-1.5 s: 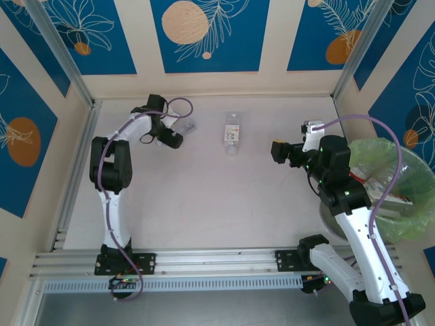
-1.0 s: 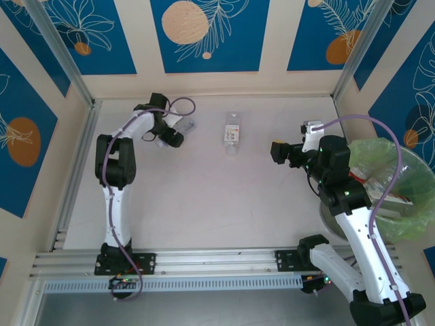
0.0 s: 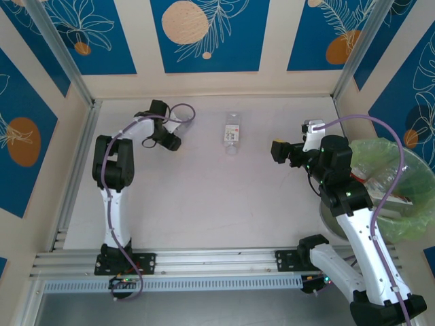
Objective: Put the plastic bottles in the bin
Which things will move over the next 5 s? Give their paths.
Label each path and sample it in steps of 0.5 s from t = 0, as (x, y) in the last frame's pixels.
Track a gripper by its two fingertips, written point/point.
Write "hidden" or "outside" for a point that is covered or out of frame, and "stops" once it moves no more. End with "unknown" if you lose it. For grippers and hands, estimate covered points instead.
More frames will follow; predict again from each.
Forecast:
clear bottle with blue label: (179, 132) (199, 128) (220, 124) (237, 127) (250, 135) (254, 138) (255, 138) (257, 139) (258, 139) (270, 142) (296, 139)
robot's left gripper: (168, 141)/(176, 147) (174, 140)/(183, 144) (208, 138)/(217, 145) (228, 142)/(236, 149) (243, 150)/(249, 159) (246, 150)/(251, 159) (245, 150)/(251, 160) (245, 147)/(255, 163) (232, 139)/(247, 157) (194, 131)/(218, 138) (188, 137)/(213, 140)
robot's right gripper: (276, 141)/(303, 137) (275, 141)/(302, 138) (269, 139)/(293, 138) (252, 132)/(271, 134) (249, 121)/(265, 128) (250, 123)/(262, 128) (251, 124)/(260, 128) (253, 125)/(261, 127) (255, 127)/(264, 129) (266, 128)/(276, 129) (291, 127)/(302, 128)

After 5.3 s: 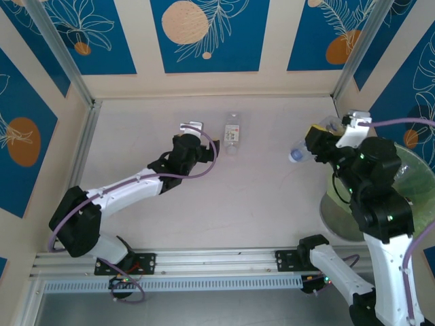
clear bottle with blue label: (316, 139) hidden hidden hidden hidden hidden hidden hidden hidden hidden (391, 174)
robot's left gripper: (189, 137)/(214, 141) (199, 136)/(223, 142) (202, 139)/(226, 145) (203, 138)/(226, 145) (203, 138)/(226, 144) (203, 138)/(226, 144) (205, 138)/(228, 143) (212, 139)/(234, 144) (219, 143)/(241, 145) (220, 140)/(242, 141) (223, 140)/(238, 143)
robot's right gripper: (313, 125)/(327, 126) (347, 130)/(364, 133) (391, 142)/(411, 148) (384, 153)/(402, 159) (374, 157)/(388, 164) (362, 154)/(392, 171) (367, 149)/(401, 166) (362, 140)/(398, 155) (359, 139)/(396, 154) (330, 135)/(364, 141) (326, 136)/(360, 141)

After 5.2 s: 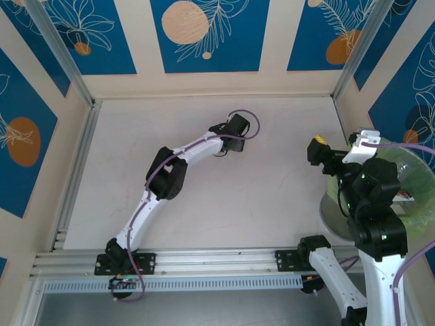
clear bottle with white label: hidden (232, 139) (243, 140) (253, 141) (259, 141) (266, 142) (268, 144) (276, 140) (336, 131) (372, 150) (397, 178)
robot's left gripper: (224, 140)/(238, 144) (222, 148)/(236, 152) (227, 152)/(241, 156) (246, 151)/(258, 161) (253, 153)/(264, 164) (255, 153)/(265, 165) (256, 153)/(268, 169) (248, 147)/(264, 165) (228, 144)/(250, 156) (213, 142)/(236, 150) (204, 141)/(226, 147)
robot's right gripper: (318, 136)/(351, 139) (294, 135)/(321, 138) (284, 131)/(306, 137) (275, 129)/(292, 142) (269, 128)/(282, 140) (273, 132)/(280, 137) (277, 134)/(283, 139) (286, 129)/(294, 133) (335, 117)/(348, 120) (421, 143)/outside (398, 171)/(415, 178)

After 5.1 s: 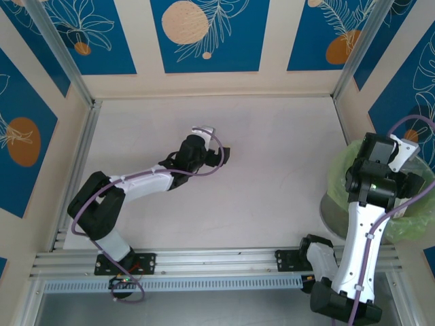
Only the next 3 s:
clear bottle with white label: (404, 186) (401, 187) (399, 188) (396, 189) (398, 190) (407, 193) (409, 194)
robot's left gripper: (203, 142)/(225, 148) (203, 143)/(225, 147) (201, 142)/(224, 146) (184, 134)/(208, 136) (123, 152)/(148, 150) (129, 158)/(152, 159) (127, 157)/(150, 158)
robot's right gripper: (392, 170)/(416, 181) (384, 154)/(418, 172) (387, 154)/(418, 173) (312, 122)/(344, 128) (271, 156)/(294, 153) (266, 154)/(288, 151) (272, 155)/(293, 152)

